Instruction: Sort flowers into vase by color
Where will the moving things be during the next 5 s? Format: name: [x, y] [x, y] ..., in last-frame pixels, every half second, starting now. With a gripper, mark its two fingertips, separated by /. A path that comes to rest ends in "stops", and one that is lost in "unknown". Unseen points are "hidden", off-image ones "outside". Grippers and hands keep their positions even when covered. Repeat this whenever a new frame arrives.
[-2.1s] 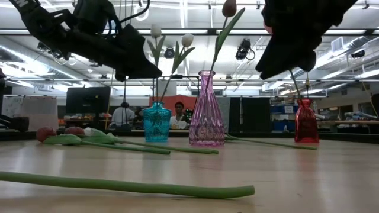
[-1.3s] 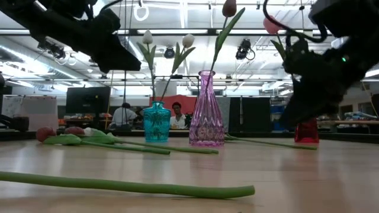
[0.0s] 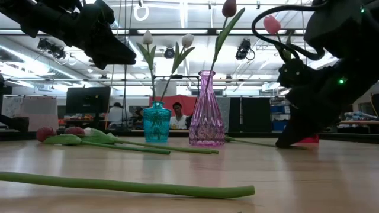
pink tulip: [239, 140] [235, 128] [235, 108] [269, 140] [272, 141] [274, 142] [279, 125] [286, 81] [294, 37] [297, 16] [292, 31]
robot's left gripper: [136, 62]/[135, 57] [136, 60]/[136, 54] [137, 59]/[137, 53] [137, 58]/[137, 52] [138, 56]/[139, 50] [139, 55]/[139, 49] [138, 57]/[139, 51] [138, 58]/[138, 51] [139, 57]/[138, 51] [140, 54]/[140, 48] [140, 54]/[140, 48]
robot's right gripper: [278, 153]/[281, 152] [295, 150]/[295, 150] [292, 75]/[292, 75] [296, 24]/[296, 24] [289, 71]/[291, 76] [265, 138]/[268, 137] [260, 152]/[261, 151] [307, 121]/[307, 121] [311, 35]/[311, 36] [285, 1]/[285, 1] [288, 31]/[289, 31]

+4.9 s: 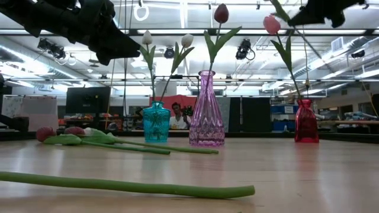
pink tulip: [293, 27] [289, 44] [288, 52] [286, 57] [284, 63] [282, 66] [279, 67] [275, 69] [266, 70] [258, 70] [258, 70]
pink tulip: [290, 67] [290, 67] [290, 67] [290, 67] [291, 67] [289, 67] [285, 68] [282, 69] [272, 69] [265, 70] [265, 70]
red glass vase: [306, 122] [306, 122] [306, 122] [306, 122] [306, 122] [305, 122] [302, 122] [299, 122] [289, 122] [281, 122] [281, 122]
robot's left gripper: [140, 54]/[140, 48] [140, 52]/[141, 46] [140, 52]/[141, 46] [140, 55]/[140, 49] [138, 57]/[139, 51] [139, 56]/[139, 50] [139, 55]/[140, 49] [137, 61]/[137, 56] [136, 63]/[136, 57] [136, 61]/[136, 55] [136, 57]/[134, 50]
robot's right gripper: [288, 25]/[288, 25] [287, 39]/[288, 39] [283, 45]/[284, 45] [281, 56]/[282, 56] [283, 62]/[287, 62] [307, 80]/[312, 81] [317, 107]/[322, 106] [298, 111]/[305, 110] [288, 116]/[294, 114] [284, 71]/[291, 75] outside

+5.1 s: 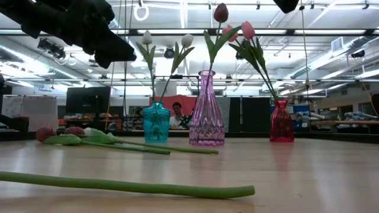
white tulip: [144, 144] [144, 144] [144, 144] [145, 144] [149, 144] [154, 144] [155, 144] [152, 117] [156, 81] [162, 44] [168, 7]
robot's left gripper: [136, 58]/[133, 51] [133, 56]/[129, 47] [127, 44]/[119, 30] [123, 38]/[114, 23] [112, 34]/[100, 17] [115, 37]/[104, 22] [114, 39]/[103, 23] [112, 38]/[101, 22] [114, 36]/[102, 20] [140, 19]/[133, 3] outside
robot's right gripper: outside [213, 88]/[222, 96] [188, 152]/[201, 150] [197, 156]/[198, 156] [193, 72]/[194, 72] [174, 135]/[183, 136] [183, 161]/[189, 160] [191, 130]/[191, 130] [202, 64]/[202, 64] [202, 12]/[202, 12] outside

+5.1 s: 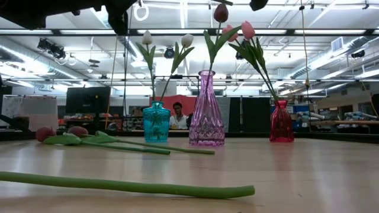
white tulip: [169, 0] [159, 18] [148, 31] [136, 36] [140, 48] [150, 61] [156, 66] [152, 66] stops
dark red tulip: [137, 143] [137, 143] [137, 143] [137, 143] [137, 143] [137, 143] [137, 143] [137, 143] [137, 143] [146, 144] [156, 117]
robot's left gripper: outside outside [138, 9]/[138, 9] [138, 27]/[138, 27] [143, 42]/[143, 42] [157, 67]/[157, 67] [158, 68]/[160, 66] [134, 60]/[137, 57] [122, 39]/[121, 31] [117, 42]/[112, 31] [115, 36]/[109, 22]
robot's right gripper: outside outside/[183, 3] outside outside/[213, 7] outside/[211, 9] outside/[209, 9] outside/[210, 12] [181, 57]/[193, 66] [179, 137]/[191, 138] [214, 169]/[214, 168] [232, 120]/[232, 120]

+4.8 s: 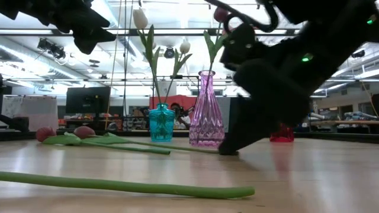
white tulip: [152, 66] [152, 66] [152, 66] [152, 66] [152, 66] [152, 66] [152, 66] [159, 66] [164, 65] [168, 64] [168, 64]
dark red tulip: [151, 144] [161, 77] [145, 19] [137, 0] hidden [145, 5] [161, 2] [167, 15] [179, 25] [190, 35] [194, 51]
robot's left gripper: [115, 38]/[109, 26] [118, 48]/[110, 32] [125, 45]/[117, 26] outside outside outside outside [173, 10]/[173, 9] [185, 12]/[185, 11] [194, 25]/[194, 25] [194, 38]/[196, 33]
robot's right gripper: [231, 161]/[232, 160] [220, 68]/[220, 68] [198, 16]/[198, 16] [192, 4]/[192, 4] [187, 0]/[188, 2] outside outside outside outside outside outside

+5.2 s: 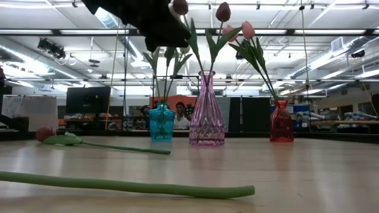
dark red tulip: [99, 144] [99, 144] [99, 144] [100, 144] [102, 144] [104, 144] [133, 83] [163, 17] [165, 0] [159, 1] [156, 1]
robot's left gripper: [187, 44]/[189, 36] [157, 29]/[153, 19] [128, 32]/[121, 20] [116, 32]/[107, 20] [104, 20]/[93, 6] [104, 19]/[92, 4] [103, 19]/[91, 3] [115, 13]/outside outside outside outside
robot's right gripper: outside outside [120, 37]/[140, 54] [77, 115]/[100, 116] [94, 148]/[110, 146] [109, 155]/[109, 155] [137, 95]/[137, 95] [168, 15]/[168, 15] outside outside outside

